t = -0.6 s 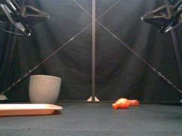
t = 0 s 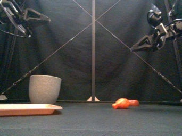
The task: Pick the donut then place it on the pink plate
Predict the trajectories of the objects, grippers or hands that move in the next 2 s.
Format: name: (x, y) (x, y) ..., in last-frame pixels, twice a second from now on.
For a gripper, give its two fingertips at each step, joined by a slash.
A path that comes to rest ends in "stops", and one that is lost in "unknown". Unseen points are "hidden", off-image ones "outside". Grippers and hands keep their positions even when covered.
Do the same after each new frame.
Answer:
left gripper: (50, 19)/(50, 21) (49, 22)/(49, 24) (48, 27)/(48, 29) (48, 32)/(47, 34) (47, 33)/(46, 35)
right gripper: (131, 49)/(132, 51) (128, 60)/(132, 65) (128, 79)/(133, 81) (127, 95)/(134, 96) (129, 101)/(137, 101)

